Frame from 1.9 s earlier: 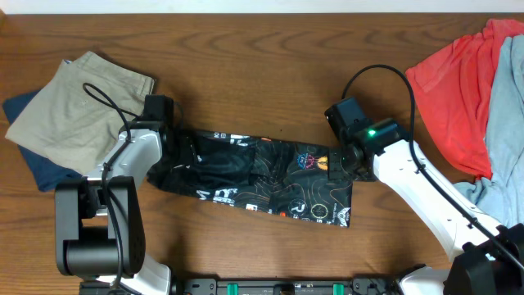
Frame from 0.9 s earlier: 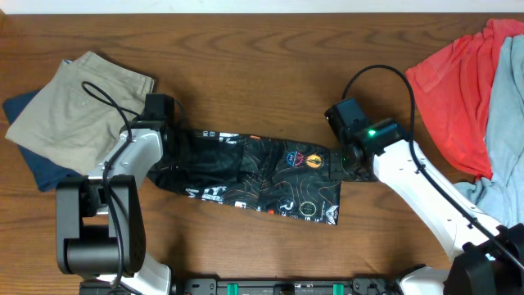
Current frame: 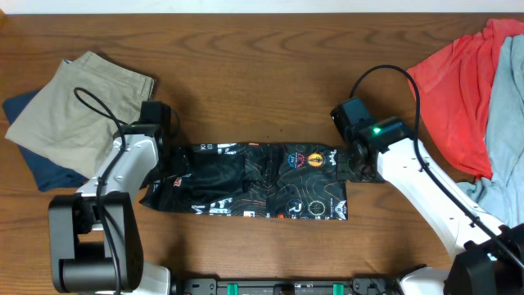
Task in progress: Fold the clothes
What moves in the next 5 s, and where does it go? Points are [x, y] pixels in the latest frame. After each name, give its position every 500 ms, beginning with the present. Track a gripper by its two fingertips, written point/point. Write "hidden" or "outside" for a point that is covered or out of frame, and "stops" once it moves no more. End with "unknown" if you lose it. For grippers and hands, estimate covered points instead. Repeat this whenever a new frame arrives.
black printed shirt: [247, 180] [247, 180] [247, 180] [245, 180] [240, 180] [222, 179] [231, 181] [245, 183] [251, 184] stops
robot's left gripper: [146, 180]/[179, 171] [146, 177]/[180, 169] [145, 182]/[176, 171] [152, 177]/[171, 171] [165, 173]/[166, 173] [144, 167]/[145, 166] [173, 152]/[174, 152] [240, 163]/[242, 163] [263, 167]/[264, 167] [279, 173]/[283, 173] [256, 172]/[280, 173]
robot's right gripper: [346, 173]/[368, 174] [346, 173]/[368, 174] [346, 173]/[368, 174] [347, 174]/[369, 174] [347, 173]/[369, 174] [359, 167]/[382, 169] [372, 163]/[395, 167] [372, 163]/[395, 167] [370, 163]/[394, 167] [369, 162]/[393, 166] [350, 157]/[376, 159]

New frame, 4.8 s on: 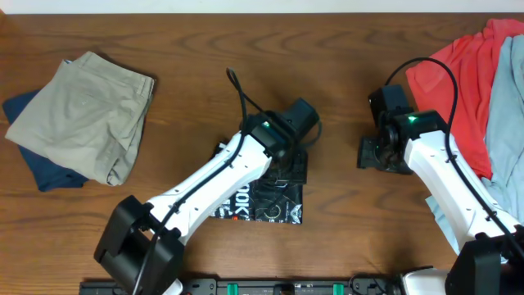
robot's left gripper: [278, 176]/[302, 178] [209, 151]/[234, 146] [200, 148]/[225, 142] [202, 155]/[226, 150] [205, 158]/[228, 153] stops
robot's right gripper: [365, 161]/[392, 165] [315, 162]/[338, 160] [279, 194]/[297, 187] [268, 205]/[285, 196] [269, 201]/[287, 192] [272, 203]/[286, 194] [270, 209]/[284, 192] [271, 197]/[279, 189] [281, 197]/[281, 197] [296, 193]/[300, 190] [272, 187]/[284, 176]

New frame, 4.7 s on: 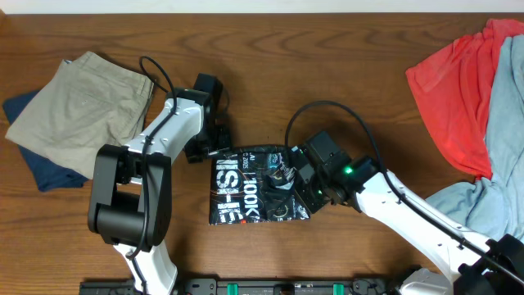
robot's left gripper: [204, 159]/[226, 154] [203, 160]/[226, 155] [203, 160]/[226, 155] [203, 160]/[226, 156] [203, 160]/[226, 156] [203, 160]/[226, 156] [203, 161]/[226, 156] [203, 161]/[226, 156] [202, 161]/[226, 157] [199, 162]/[223, 158] [196, 173]/[220, 169]
robot's right gripper: [296, 199]/[305, 192] [266, 197]/[277, 186] [283, 209]/[283, 209] [265, 195]/[277, 184] [288, 211]/[288, 211] [309, 207]/[321, 199] [289, 201]/[301, 193] [305, 198]/[305, 198] [321, 187]/[321, 186] [302, 209]/[302, 209] [303, 214]/[303, 214]

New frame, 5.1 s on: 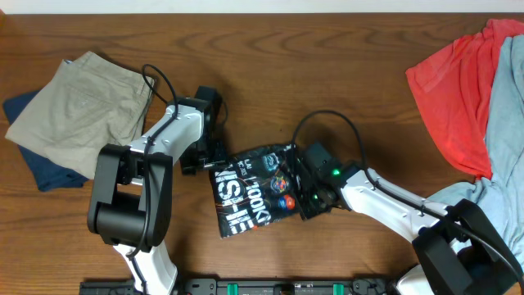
black printed shirt: [257, 189] [258, 182] [261, 182] [261, 182] [259, 179] [245, 160] [205, 131] [141, 98] [82, 99] [80, 101] [77, 101]
robot's left gripper: [196, 173]/[219, 170] [195, 192]/[215, 187] [192, 136]/[225, 130] [224, 138]/[254, 141] [251, 157]/[277, 164] [253, 151]/[254, 151] [195, 98]/[196, 98] [120, 73]/[121, 72] [27, 90]/[48, 69] [47, 95]/[74, 67] [68, 128]/[96, 100]
robot's right gripper: [302, 210]/[302, 210] [306, 172]/[314, 170] [325, 176]/[344, 170] [325, 182]/[345, 176] [325, 183]/[345, 177] [326, 184]/[346, 178] [327, 186]/[346, 179] [327, 186]/[347, 180] [328, 186]/[347, 180] [329, 188]/[349, 182] [330, 190]/[350, 184]

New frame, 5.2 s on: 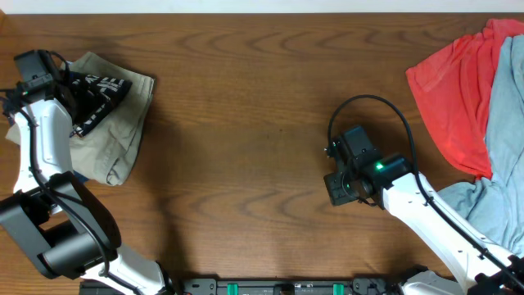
robot's left gripper: [63, 129]/[92, 101] [95, 123]/[96, 122] [107, 135]/[123, 114] [115, 117]/[141, 92] [193, 144]/[233, 142] [163, 174]/[206, 170] [143, 179]/[189, 175] [134, 188]/[181, 186] stops
robot's right gripper: [330, 191]/[351, 185] [331, 193]/[352, 187] [331, 193]/[351, 187] [311, 190]/[347, 180] [343, 160]/[379, 167] [365, 186]/[403, 197] [371, 184]/[413, 185] [375, 185]/[418, 185] [375, 194]/[418, 194] [377, 182]/[421, 178] [388, 159]/[434, 160]

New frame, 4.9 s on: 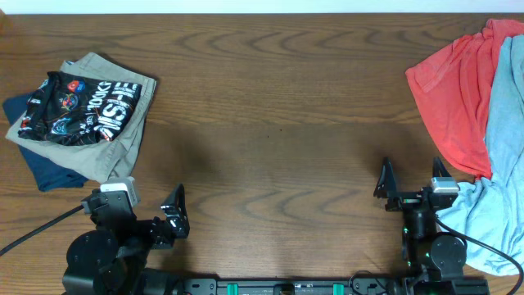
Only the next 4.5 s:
robot's left gripper: [134, 188]/[181, 186] [134, 188]/[181, 186] [134, 188]/[181, 186] [134, 188]/[181, 186] [132, 202]/[178, 197] [130, 160]/[176, 159] [141, 167]/[185, 167] stops

